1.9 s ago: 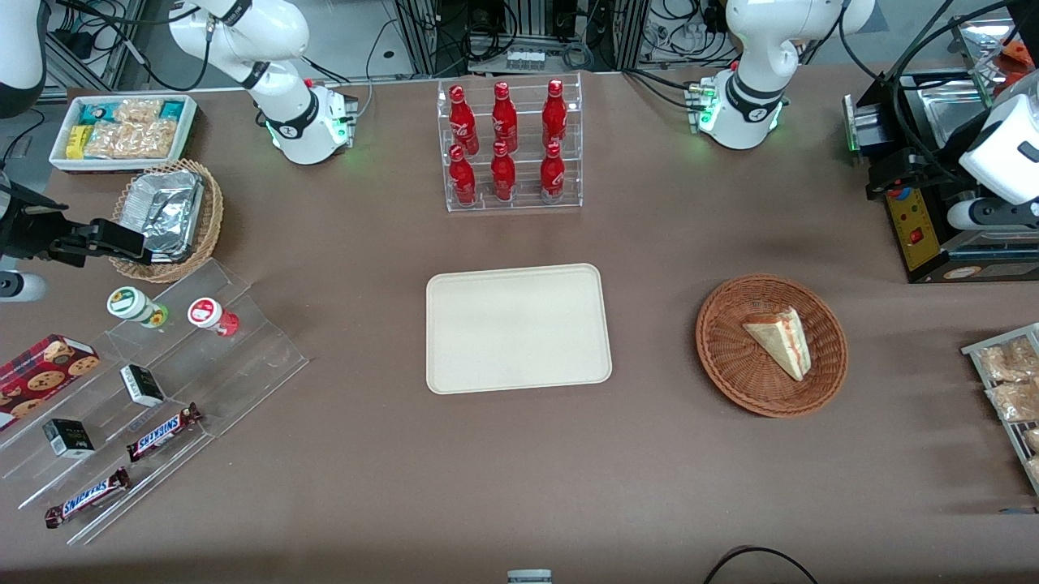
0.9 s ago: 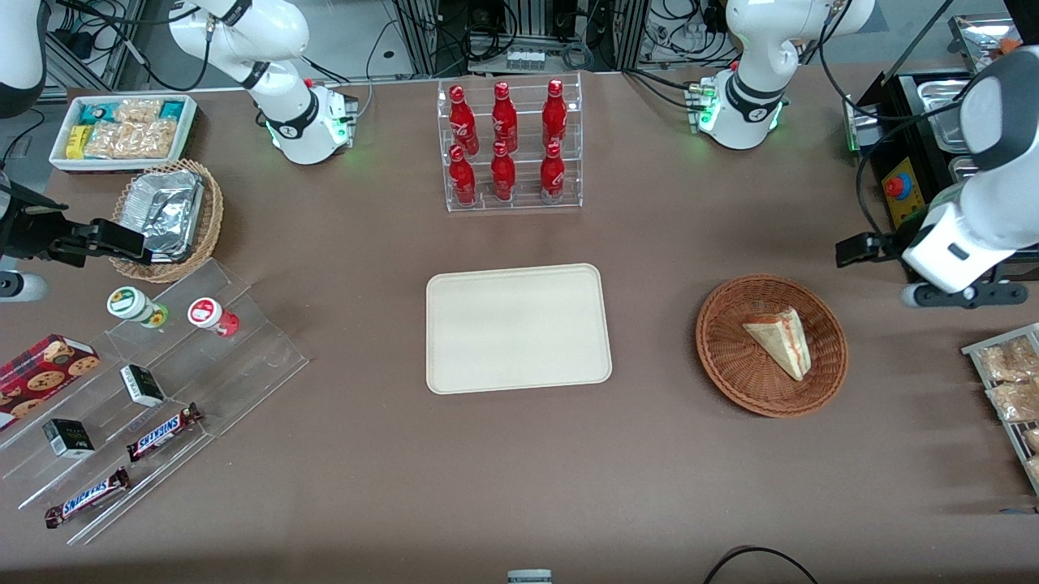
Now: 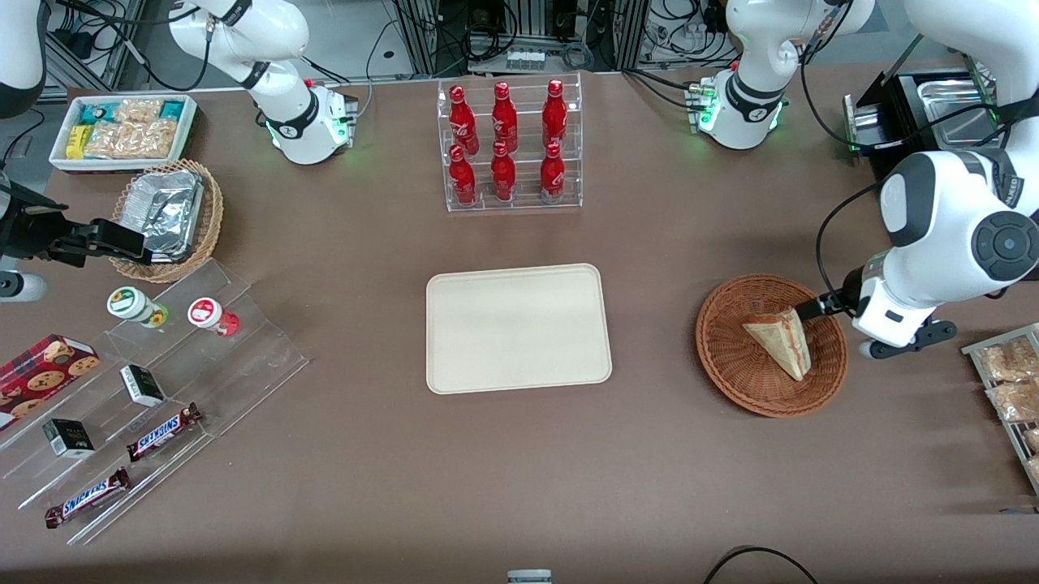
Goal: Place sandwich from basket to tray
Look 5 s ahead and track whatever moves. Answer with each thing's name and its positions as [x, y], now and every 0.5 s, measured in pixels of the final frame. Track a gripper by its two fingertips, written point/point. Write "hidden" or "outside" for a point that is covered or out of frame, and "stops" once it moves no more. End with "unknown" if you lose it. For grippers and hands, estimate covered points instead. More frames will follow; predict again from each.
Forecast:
triangular sandwich: [782, 341] [782, 341] [782, 341] [782, 341] [782, 341] [784, 342] [765, 343] [707, 344] [636, 345] [565, 346] [549, 341]
gripper: [802, 313]/[850, 299] [796, 337]/[829, 306] [786, 339]/[816, 309] [776, 337]/[806, 308] [769, 337]/[797, 310] [778, 332]/[789, 321] [773, 329]/[780, 324] [701, 322]/[709, 318] [617, 314]/[625, 312] [564, 320]/[572, 319] [531, 318]/[539, 316]

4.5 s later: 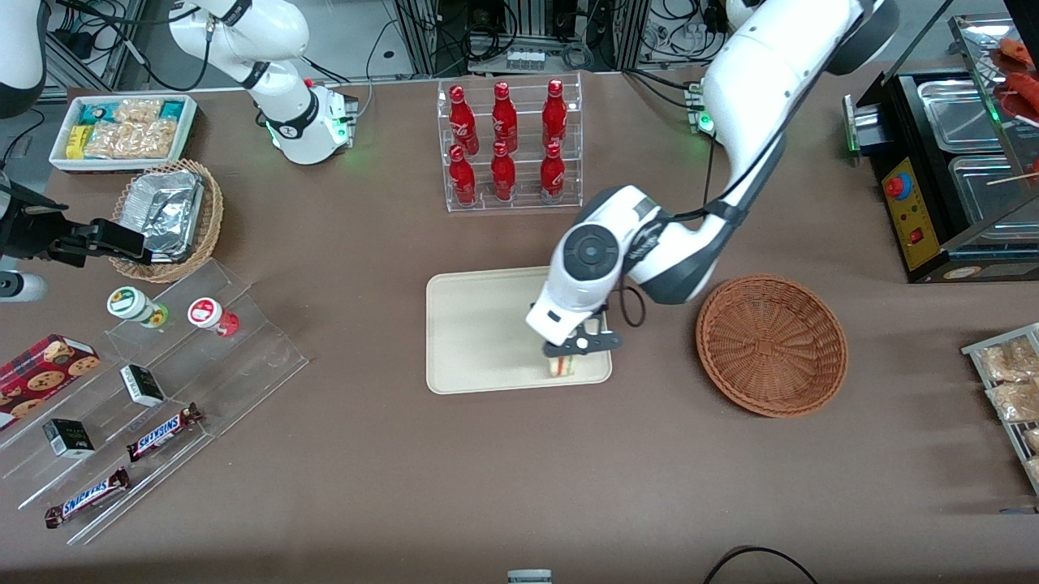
triangular sandwich: [562, 346] [549, 341] [535, 337] [523, 333] stops
gripper: [562, 319]/[570, 318] [530, 317]/[538, 316] [512, 308]/[519, 307] [519, 308]/[526, 306] [519, 311]/[526, 309] [514, 314]/[526, 311] [496, 318]/[537, 309] [493, 310]/[540, 300] [550, 318]/[602, 305] [647, 334]/[704, 323] [719, 315]/[778, 309]

